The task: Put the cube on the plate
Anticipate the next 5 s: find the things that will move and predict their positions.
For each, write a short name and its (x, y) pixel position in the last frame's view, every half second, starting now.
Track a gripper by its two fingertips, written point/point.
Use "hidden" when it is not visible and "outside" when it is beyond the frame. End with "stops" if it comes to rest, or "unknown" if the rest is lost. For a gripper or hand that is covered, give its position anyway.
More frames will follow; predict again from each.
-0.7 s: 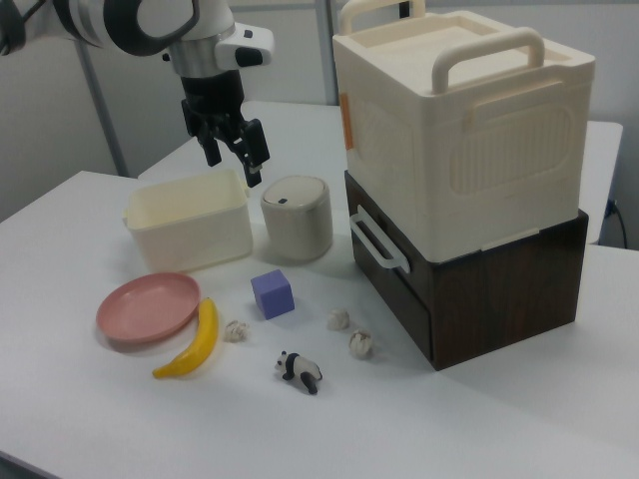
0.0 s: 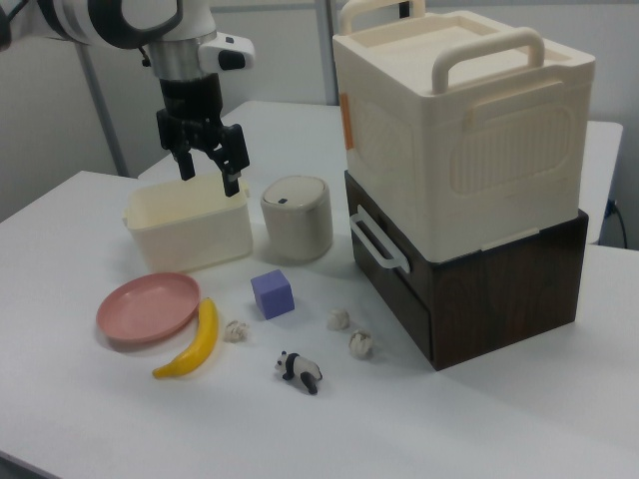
gripper: (232, 194)/(192, 180) (235, 194)/(194, 181) (248, 183)/(205, 171) (250, 182)/(207, 171) (249, 183)/(206, 172) (239, 190)/(194, 178) (234, 184)/(188, 172) (245, 196)/(197, 184) (245, 226)/(202, 216) (258, 269)/(235, 246) (265, 289)/(257, 261)

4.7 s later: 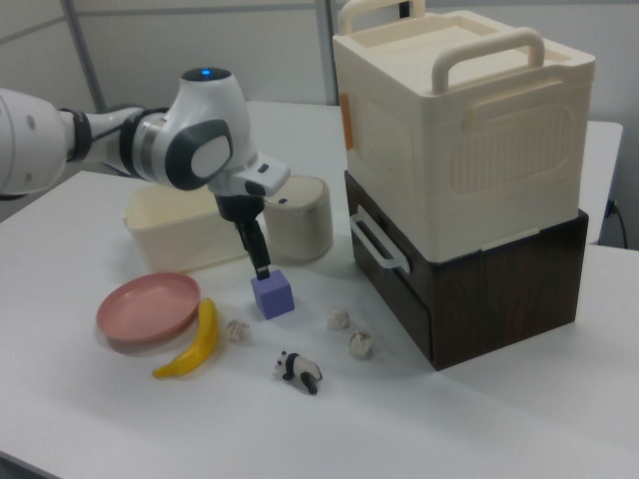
purple cube: (273, 294) (273, 291) (273, 288) (235, 273) (184, 255) (143, 269) (130, 311) (130, 306) (129, 300) stops
gripper: (264, 277)/(251, 250) (268, 298)/(262, 271) (276, 306)/(269, 282) (283, 274)/(279, 258) (218, 251)/(214, 239) (135, 262)/(129, 253) (121, 270)/(112, 257) (125, 270)/(116, 257) (153, 224)/(136, 213) (192, 187)/(157, 173) (218, 181)/(181, 167)

